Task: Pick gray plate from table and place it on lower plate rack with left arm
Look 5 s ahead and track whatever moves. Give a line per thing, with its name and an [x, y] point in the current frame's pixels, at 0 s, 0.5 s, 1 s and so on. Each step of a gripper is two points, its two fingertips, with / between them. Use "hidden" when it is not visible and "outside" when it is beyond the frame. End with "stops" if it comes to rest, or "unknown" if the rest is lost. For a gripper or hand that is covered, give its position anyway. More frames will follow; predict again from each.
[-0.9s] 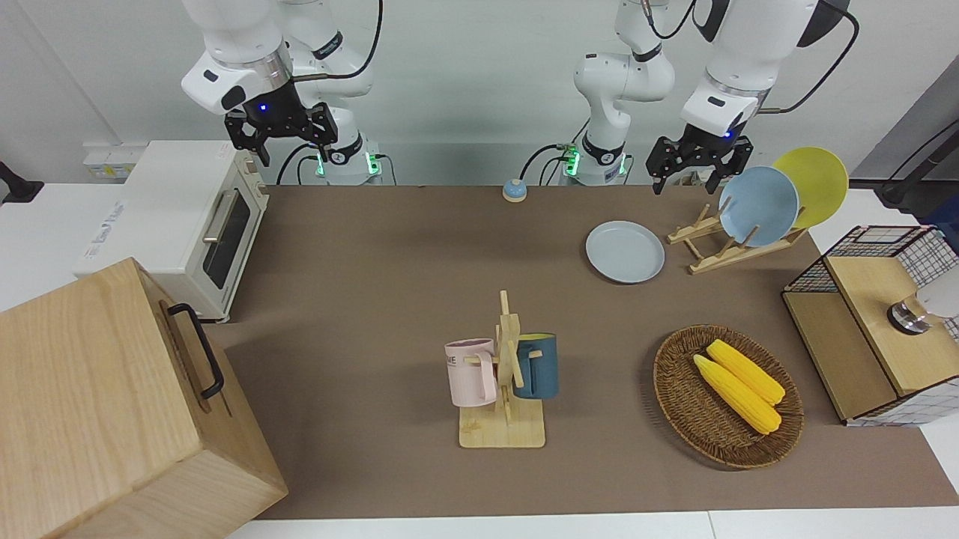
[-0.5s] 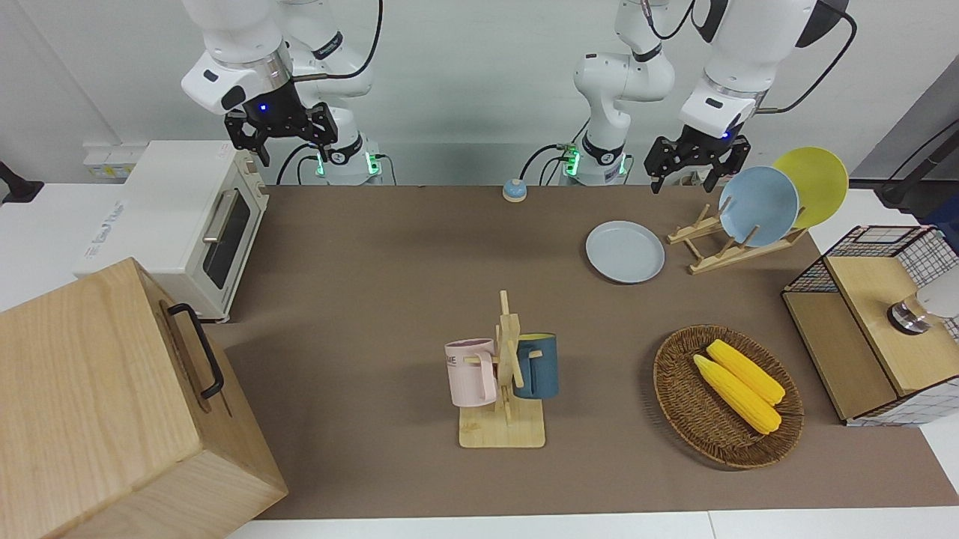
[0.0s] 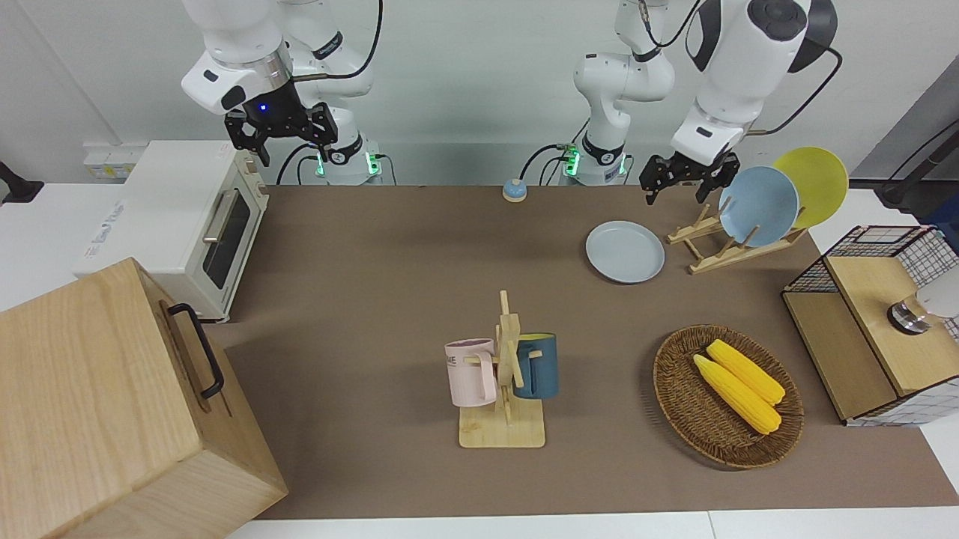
gray plate: [625, 252] [625, 252] [625, 252] [625, 252] [625, 252] [628, 255] [632, 260] [676, 236] [717, 216] [727, 214] [726, 218]
right gripper: [649, 204]/[700, 202] [663, 239]/[707, 236] [660, 246]/[703, 244] [646, 254]/[675, 257] [643, 253]/[660, 263] [648, 250]/[660, 260] [655, 247]/[662, 255] [691, 215]/[698, 221] [725, 191]/[731, 196] [736, 191]/[742, 196] [735, 196]/[741, 200]

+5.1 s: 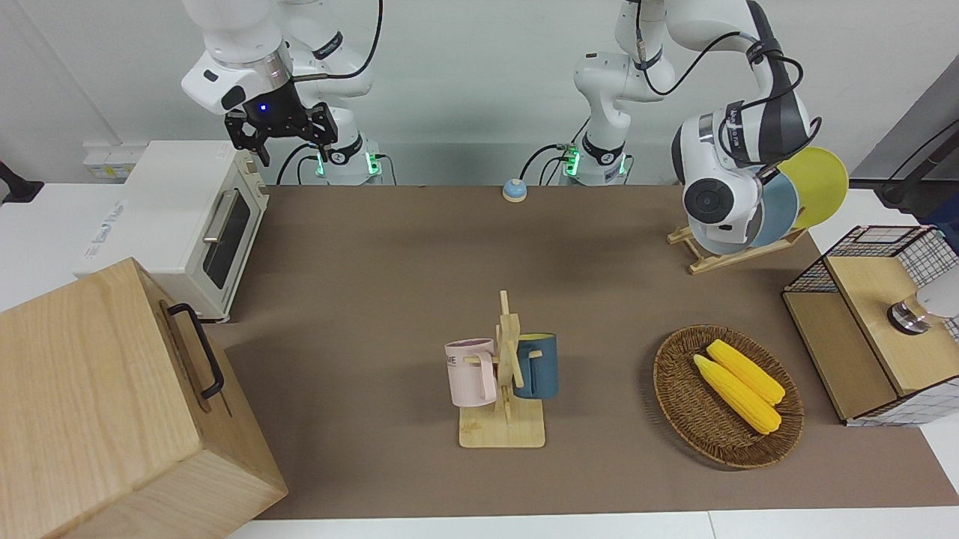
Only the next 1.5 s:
right gripper: [734, 196]/[740, 201] [723, 202]/[730, 206] [695, 215]/[735, 204] [657, 233]/[713, 215]

